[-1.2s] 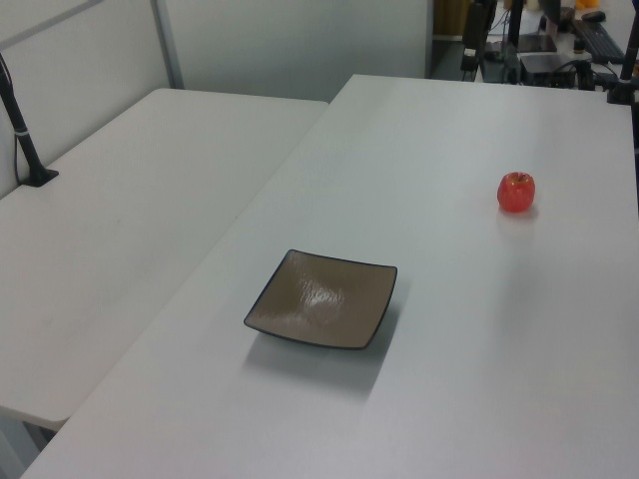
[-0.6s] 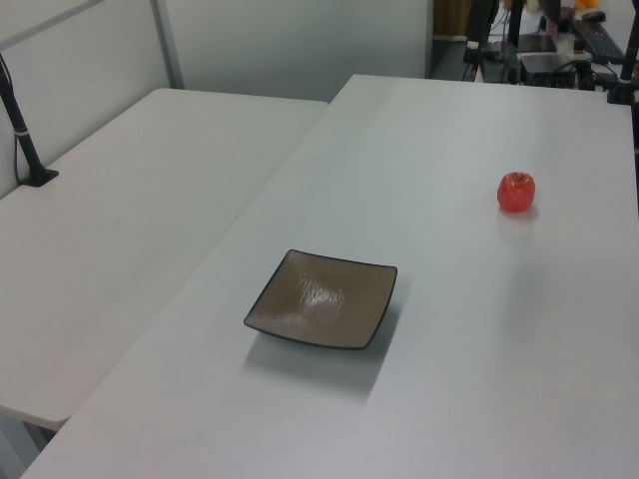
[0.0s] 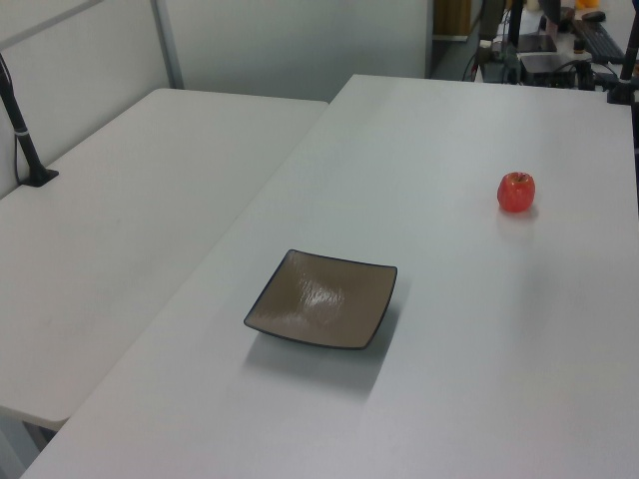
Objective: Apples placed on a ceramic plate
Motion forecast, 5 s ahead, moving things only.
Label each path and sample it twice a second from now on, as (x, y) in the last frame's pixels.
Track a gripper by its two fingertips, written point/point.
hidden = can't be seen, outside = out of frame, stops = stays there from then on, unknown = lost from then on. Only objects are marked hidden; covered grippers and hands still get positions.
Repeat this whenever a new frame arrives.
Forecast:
red apple: (516, 193) (516, 193) (516, 193) (516, 193) (516, 193) (516, 193) (516, 193) (514, 191) (513, 179) (513, 127) (496, 87)
gripper: (483, 46)/(477, 62) (516, 54)/(523, 71) (529, 88)/(538, 103) (516, 125)/(524, 143) (509, 147)/(517, 168) (503, 162)/(511, 185) (509, 174)/(519, 199) (510, 184)/(521, 209) (508, 180)/(517, 200) (510, 128)/(517, 146) (497, 81)/(505, 97)

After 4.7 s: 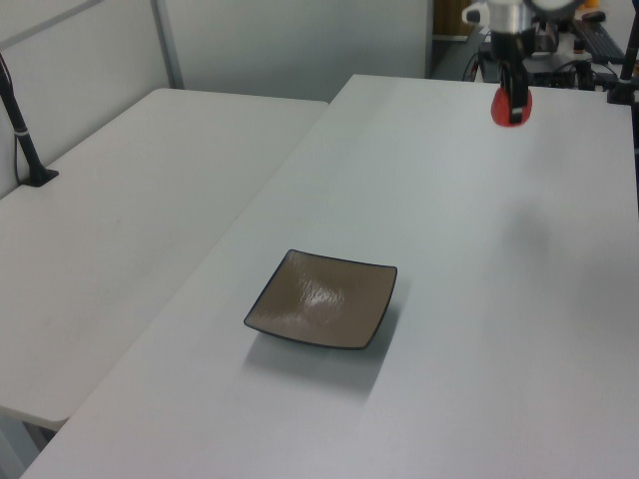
red apple: (511, 106) (489, 78) (431, 121) (360, 206) (333, 271) (331, 289) (325, 298) stops
gripper: (508, 108)/(515, 125) (485, 78)/(492, 94) (432, 120)/(430, 139) (360, 202)/(352, 222) (332, 271)/(324, 294) (331, 295)/(323, 319) (330, 288)/(322, 319) (316, 257)/(305, 287) (347, 155)/(332, 178) (440, 68)/(423, 86) (498, 42)/(477, 58)

